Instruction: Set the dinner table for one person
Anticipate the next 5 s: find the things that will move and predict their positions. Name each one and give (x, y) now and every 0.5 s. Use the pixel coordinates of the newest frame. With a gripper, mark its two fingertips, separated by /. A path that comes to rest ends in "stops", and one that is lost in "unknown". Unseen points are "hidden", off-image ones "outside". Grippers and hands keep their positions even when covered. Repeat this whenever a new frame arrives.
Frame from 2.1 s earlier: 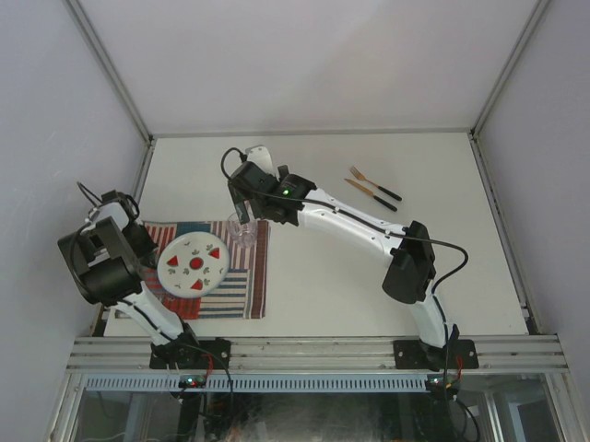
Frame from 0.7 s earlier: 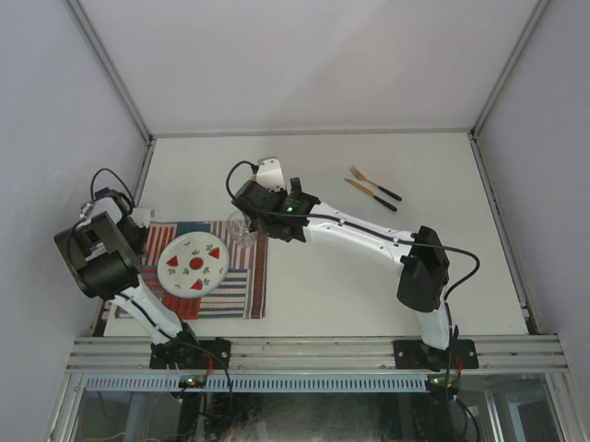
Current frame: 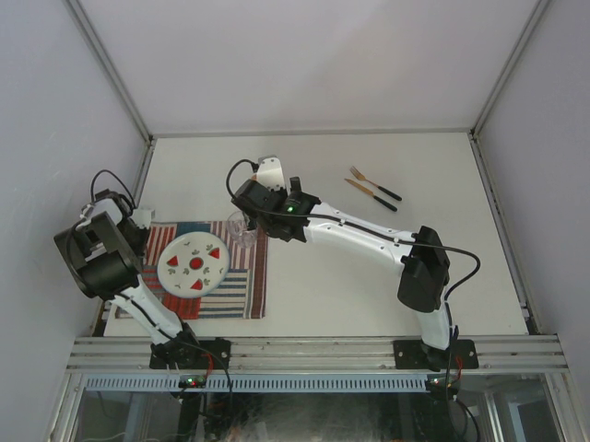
gold fork with dark handle: (375, 184) hidden hidden (375, 184) (375, 184) (375, 184) (376, 183) (376, 182) (376, 182) (376, 182) (352, 187)
gold knife with dark handle: (372, 194) hidden hidden (372, 194) (372, 194) (372, 194) (372, 194) (372, 194) (372, 194) (372, 194) (334, 217)
robot's left gripper: (141, 269)/(141, 269) (127, 263)/(151, 264) (129, 253)/(149, 254) (132, 254)/(149, 253) (129, 250)/(148, 249) (129, 254)/(148, 253) stops
robot's right gripper: (258, 215)/(292, 207) (259, 212)/(294, 206) (268, 192)/(302, 186) (342, 147)/(374, 144) (372, 191)/(401, 181) (382, 186)/(405, 179) (373, 202)/(395, 196) (370, 193)/(392, 187) (381, 180)/(403, 175) (376, 190)/(397, 187) (338, 211)/(359, 204)

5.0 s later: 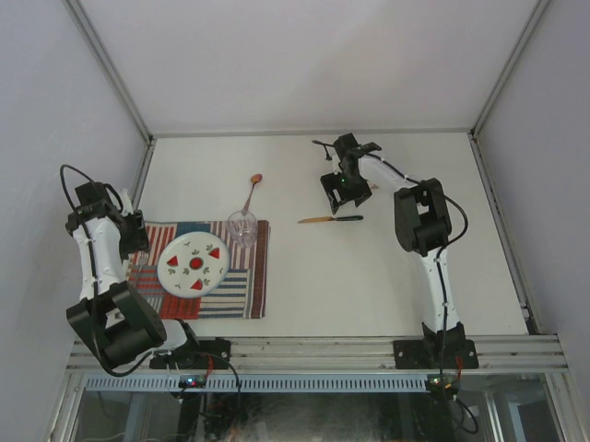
gold fork with dark handle: (350, 188) (363, 196) (367, 199) (374, 194) (374, 194) (374, 193) (373, 187) (373, 186) (349, 184) stops
robot's right gripper: (336, 212)/(358, 205) (343, 207)/(366, 204) (357, 212)/(382, 209) (392, 203)/(418, 201) (378, 201)/(404, 201) (359, 207)/(384, 207) (377, 190)/(402, 192) (382, 178)/(406, 180) (342, 169)/(367, 174) (326, 170)/(349, 176) (311, 172)/(330, 178)

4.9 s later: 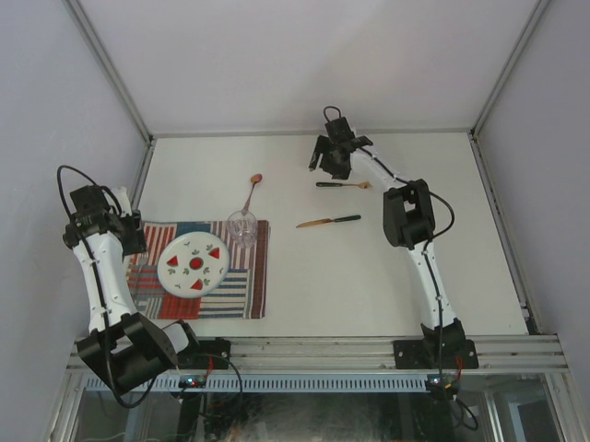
gold fork with dark handle: (347, 184) (341, 195) (340, 195) (340, 195) (340, 195) (339, 196) (329, 203) (316, 214) (288, 246) (275, 263) (270, 266)
robot's left gripper: (124, 254)/(143, 250) (123, 254)/(143, 250) (129, 259)/(148, 255) (124, 262)/(144, 259) (124, 268)/(144, 265) (124, 271)/(143, 267) (122, 272)/(141, 268) (123, 272)/(142, 268) (125, 270)/(143, 266) (130, 272)/(149, 268) (151, 258)/(169, 258)
robot's right gripper: (312, 170)/(333, 177) (308, 203)/(328, 206) (307, 187)/(329, 191) (326, 216)/(348, 218) (333, 211)/(355, 213) (335, 198)/(346, 201) (326, 210)/(327, 210) (316, 217)/(317, 217) (286, 254)/(287, 253) (280, 271)/(281, 271) (265, 273)/(266, 273)

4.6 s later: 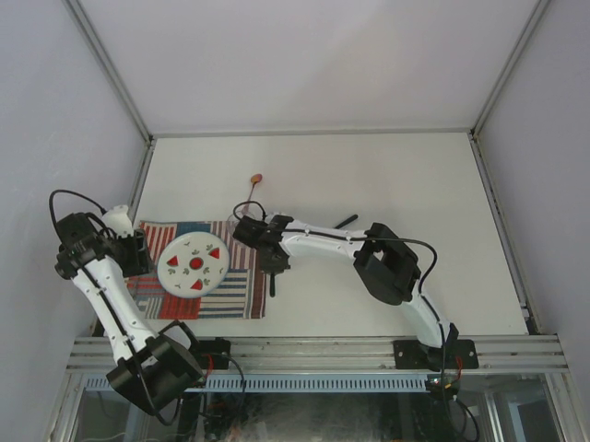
robot's left gripper: (134, 270)/(153, 266) (157, 257)/(174, 258) (172, 257)/(187, 260) (198, 248)/(212, 254) (226, 245)/(241, 254) (235, 256)/(248, 262) (259, 269)/(269, 276) (259, 259)/(271, 265) (269, 248)/(278, 250) (265, 260)/(274, 263) (269, 263)/(277, 266)
robot's right gripper: (273, 272)/(274, 272) (264, 273)/(265, 273) (251, 272)/(274, 274) (269, 263)/(297, 266) (328, 225)/(356, 236) (340, 225)/(367, 235) (346, 227)/(372, 237) (344, 226)/(370, 235) (348, 233)/(375, 239) (350, 239)/(377, 243) (350, 240)/(377, 244)

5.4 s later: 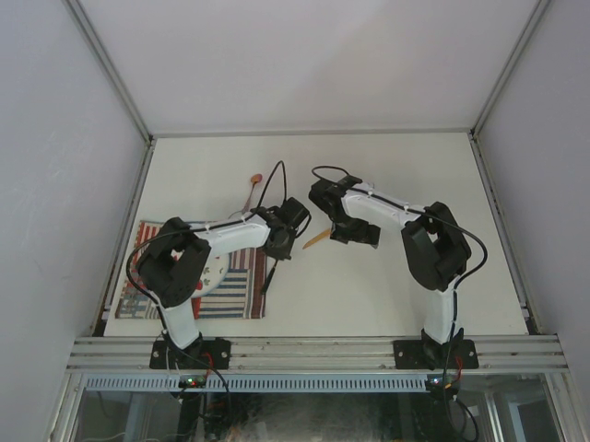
gold fork with dark handle: (276, 264) (265, 259) (255, 253) (250, 253) (244, 246) (225, 235) (196, 242) (169, 262) (152, 270) hidden hidden
robot's left gripper: (279, 258)/(279, 258) (271, 246)/(271, 246) (259, 243)/(259, 243) (256, 245)/(256, 245) (250, 236)/(250, 236) (229, 218)/(229, 218) (193, 224)/(193, 224) (168, 254)/(168, 254) (155, 272)/(155, 272) (149, 278)/(149, 278) (146, 271)/(146, 271)
robot's right gripper: (349, 242)/(376, 245) (346, 240)/(373, 244) (342, 237)/(369, 241) (341, 241)/(367, 244) (342, 241)/(367, 244) (341, 237)/(366, 240) (337, 230)/(363, 232) (329, 224)/(354, 225) (326, 220)/(350, 220) stops

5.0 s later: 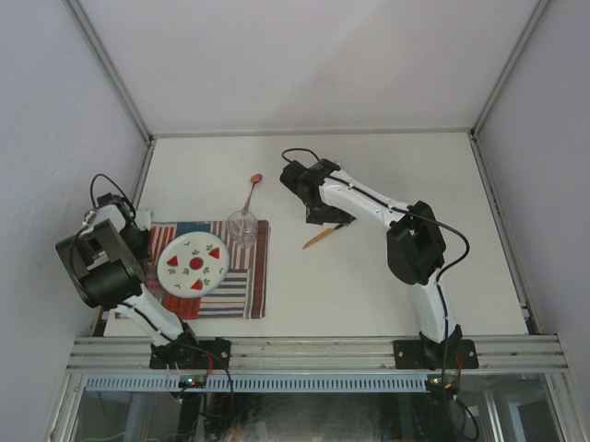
robot's left gripper: (146, 270)/(146, 270) (155, 265)/(155, 265) (156, 270)/(156, 270) (154, 270)/(154, 270) (153, 271)/(153, 271) (145, 269)/(154, 270) (142, 266)/(156, 266) (144, 264)/(157, 264) (148, 264)/(162, 264) (148, 269)/(161, 269) (153, 274)/(164, 274)
robot's right gripper: (324, 223)/(348, 223) (324, 224)/(347, 225) (324, 225)/(347, 225) (324, 225)/(346, 225) (323, 225)/(346, 225) (324, 227)/(347, 227) (320, 221)/(347, 223) (301, 204)/(330, 201) (358, 215)/(386, 208) (375, 202)/(375, 202) (361, 210)/(362, 209)

